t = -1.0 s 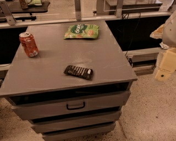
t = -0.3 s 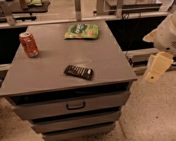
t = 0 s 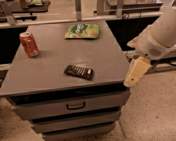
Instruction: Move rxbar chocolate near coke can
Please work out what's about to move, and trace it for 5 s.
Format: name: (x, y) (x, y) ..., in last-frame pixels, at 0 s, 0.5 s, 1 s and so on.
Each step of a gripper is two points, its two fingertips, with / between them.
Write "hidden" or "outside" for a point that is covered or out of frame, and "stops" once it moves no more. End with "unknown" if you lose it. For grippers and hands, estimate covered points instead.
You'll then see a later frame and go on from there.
black rxbar chocolate bar: (79, 72) (79, 72) (79, 72) (79, 72) (79, 72) (78, 70) (77, 69) (89, 56) (93, 52) (80, 48) (67, 47)
robot gripper: (127, 85)/(128, 44) (107, 83)/(110, 47) (93, 82)/(97, 50) (85, 81)/(90, 55) (80, 78)/(84, 60) (80, 74)/(82, 63) (79, 73)/(81, 64) (91, 60)/(94, 50) (95, 56)/(98, 46) (83, 52)/(85, 42) (69, 51)/(71, 41)

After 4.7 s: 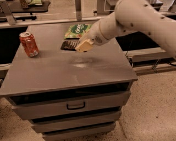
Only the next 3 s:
black rxbar chocolate bar: (74, 46) (63, 47) (54, 48) (49, 50) (45, 51) (44, 51) (45, 54)
red coke can: (29, 45) (29, 45) (29, 45) (29, 45) (27, 45) (25, 45) (25, 45)
robot gripper: (77, 50)/(79, 40) (65, 51)/(67, 42) (57, 52)/(59, 43) (52, 54)/(54, 45) (49, 54)/(51, 45) (47, 55)/(51, 44) (46, 59)/(54, 40)

